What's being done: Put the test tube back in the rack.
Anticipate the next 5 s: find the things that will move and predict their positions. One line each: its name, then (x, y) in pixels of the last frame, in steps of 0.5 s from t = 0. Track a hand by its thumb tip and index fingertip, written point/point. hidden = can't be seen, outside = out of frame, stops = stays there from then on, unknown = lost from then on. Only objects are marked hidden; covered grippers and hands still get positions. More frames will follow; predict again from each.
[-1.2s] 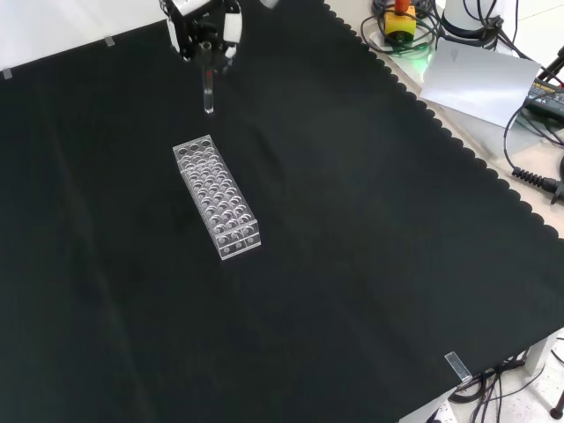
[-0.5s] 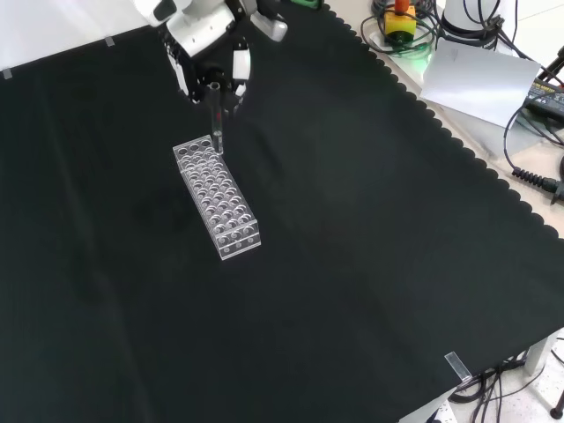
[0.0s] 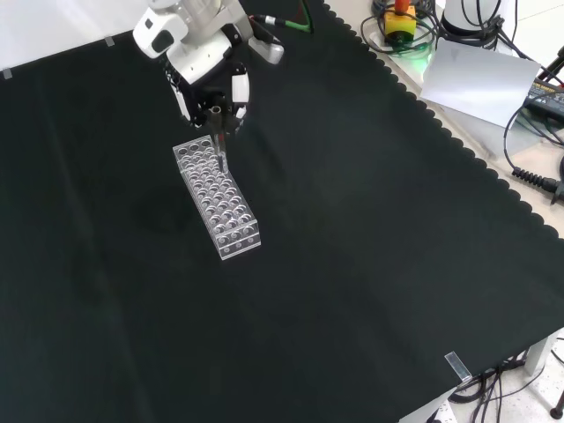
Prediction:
clear test tube: (220, 141) (223, 151) (225, 156) (227, 161) (226, 165) (226, 168) (228, 170) (230, 174) (230, 179) (231, 187) (232, 194)
black and white robot hand: (227, 129)/(211, 126) (229, 139)/(211, 138) (231, 145)/(213, 145) (232, 150)/(214, 151) (231, 154)/(213, 155) (232, 156)/(213, 158) (235, 159)/(217, 161) (237, 162)/(219, 164) (239, 167)/(219, 170) (242, 174)/(219, 178) (246, 180)/(219, 186)

